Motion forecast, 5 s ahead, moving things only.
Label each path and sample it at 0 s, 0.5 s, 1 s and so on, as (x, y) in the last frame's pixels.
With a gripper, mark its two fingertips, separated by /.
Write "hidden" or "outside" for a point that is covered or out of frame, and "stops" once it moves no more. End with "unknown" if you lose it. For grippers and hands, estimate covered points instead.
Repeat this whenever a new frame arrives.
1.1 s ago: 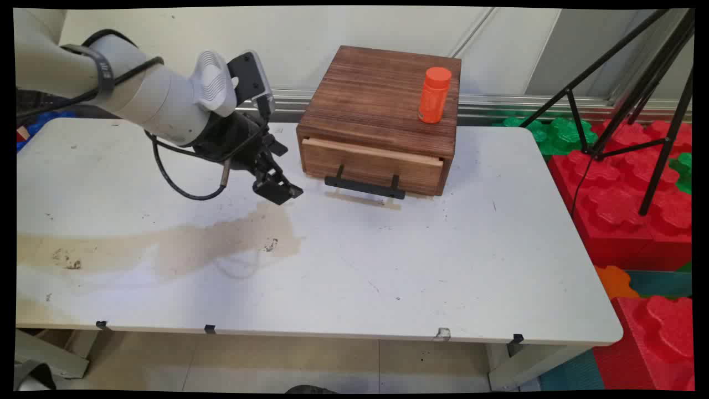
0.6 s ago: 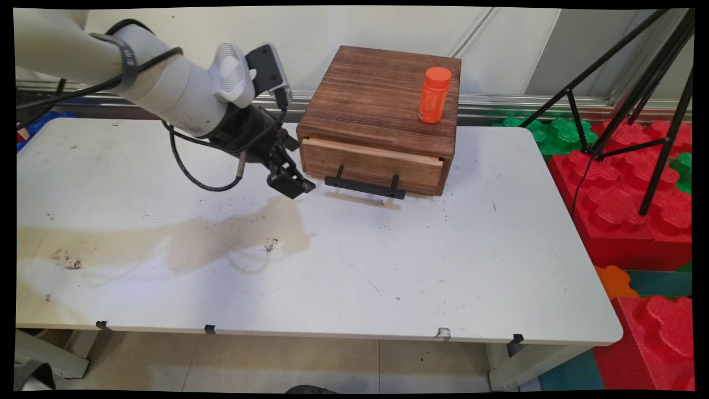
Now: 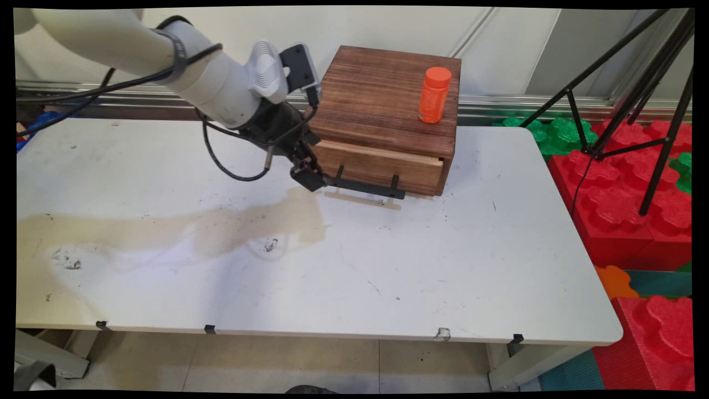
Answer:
wooden drawer with black handle: (378, 137) (378, 137) (378, 137) (378, 137) (378, 137) (378, 138) (377, 142) (375, 150) (373, 159) (370, 170) (367, 180)
black robot gripper: (327, 183)/(318, 141) (341, 188)/(336, 146) (356, 196)/(350, 155) (359, 204)/(354, 163) (363, 211)/(359, 171) (365, 219)/(362, 179) (363, 227)/(360, 186) (360, 240)/(358, 198) (357, 256)/(356, 212) (353, 273)/(353, 227) (349, 290)/(350, 242)

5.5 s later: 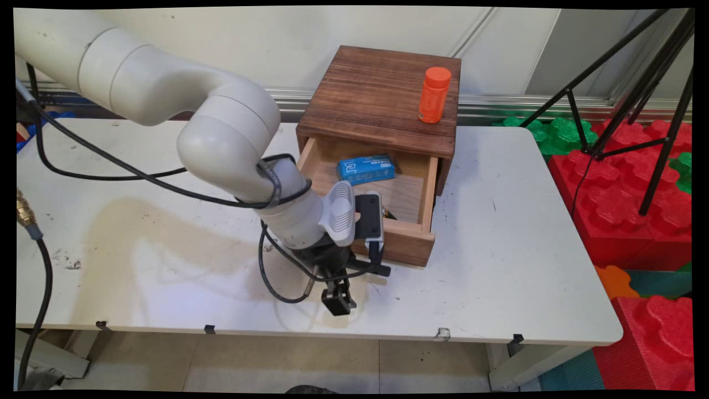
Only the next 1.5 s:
wooden drawer with black handle: (364, 192) (363, 200) (360, 208) (359, 213)
blue packet: (366, 170) (364, 176) (361, 183) (360, 187)
small dark green item: (383, 215) (382, 223) (380, 232) (379, 237)
black robot gripper: (345, 308)/(347, 258) (341, 321)/(343, 269) (337, 335)/(340, 281) (335, 344)/(338, 288)

